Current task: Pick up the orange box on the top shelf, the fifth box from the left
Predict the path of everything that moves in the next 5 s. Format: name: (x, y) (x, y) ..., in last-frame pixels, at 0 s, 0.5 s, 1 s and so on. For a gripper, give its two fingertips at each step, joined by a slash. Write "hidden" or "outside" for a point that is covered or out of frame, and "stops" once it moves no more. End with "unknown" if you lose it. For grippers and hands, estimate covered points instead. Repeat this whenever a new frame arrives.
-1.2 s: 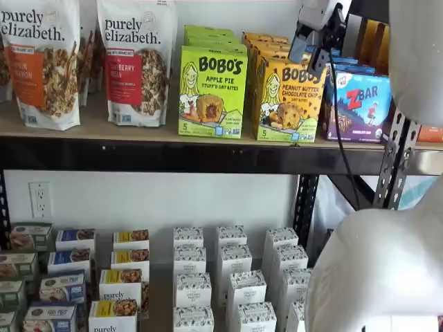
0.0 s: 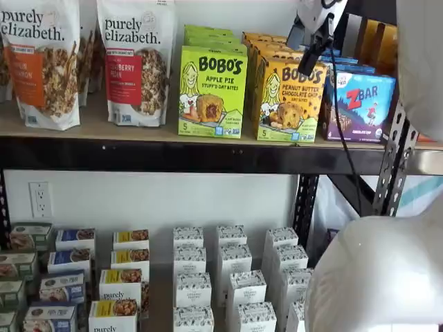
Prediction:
gripper: (302, 74)/(290, 49) (305, 77)/(292, 53) (308, 80)/(294, 58) (309, 82)/(294, 61) (308, 84)/(293, 63) (307, 87)/(293, 66) (305, 89)/(292, 69) (303, 91)/(292, 71) (301, 91)/(293, 71) (301, 91)/(293, 73) (300, 90)/(295, 79)

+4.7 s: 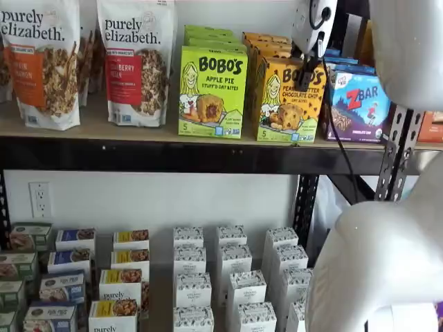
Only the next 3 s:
orange Bobo's oat bites box: (289, 99) (289, 99) (290, 96) (298, 93) (304, 97) (309, 102) (314, 107)
gripper: (301, 90)/(295, 77) (300, 89)/(295, 80) (300, 86)/(296, 77) (308, 82)/(303, 73) (314, 84)/(309, 75) (321, 88)/(314, 78) (327, 91)/(319, 81)

